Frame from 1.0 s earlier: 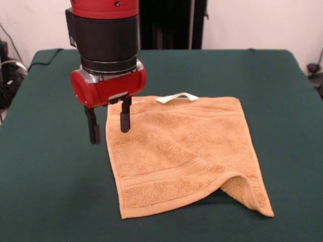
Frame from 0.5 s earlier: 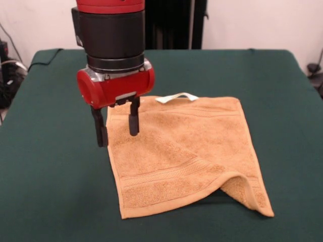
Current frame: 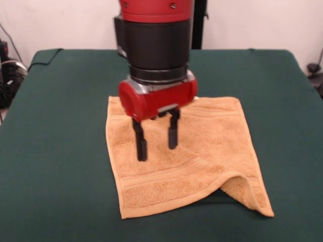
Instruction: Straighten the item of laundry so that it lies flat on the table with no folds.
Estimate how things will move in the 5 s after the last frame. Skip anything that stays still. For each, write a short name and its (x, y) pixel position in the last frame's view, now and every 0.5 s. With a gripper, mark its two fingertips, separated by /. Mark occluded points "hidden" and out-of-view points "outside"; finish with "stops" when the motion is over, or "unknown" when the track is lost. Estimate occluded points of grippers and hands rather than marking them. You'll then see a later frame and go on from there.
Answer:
gripper: (165, 143)/(143, 152) (212, 193)/(188, 202) (201, 221)/(177, 233) (148, 201)/(122, 212) (98, 198)/(67, 208) (93, 199)/(60, 208) (93, 199)/(60, 208) (93, 202)/(59, 211) (93, 213)/(59, 222) (104, 216)/(73, 225) (114, 209)/(85, 219)

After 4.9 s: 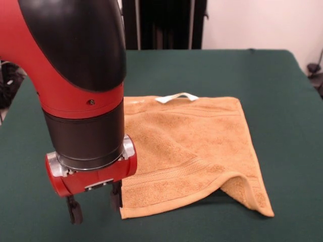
gripper: (114, 210)/(85, 219) (110, 198)/(82, 207) (121, 195)/(92, 201) (131, 196)/(104, 200) (138, 192)/(112, 196) (142, 197)/(117, 199) (144, 205)/(119, 207) (143, 214)/(118, 215) (136, 221)/(112, 222) (133, 223)/(109, 223) (133, 220)/(108, 221)

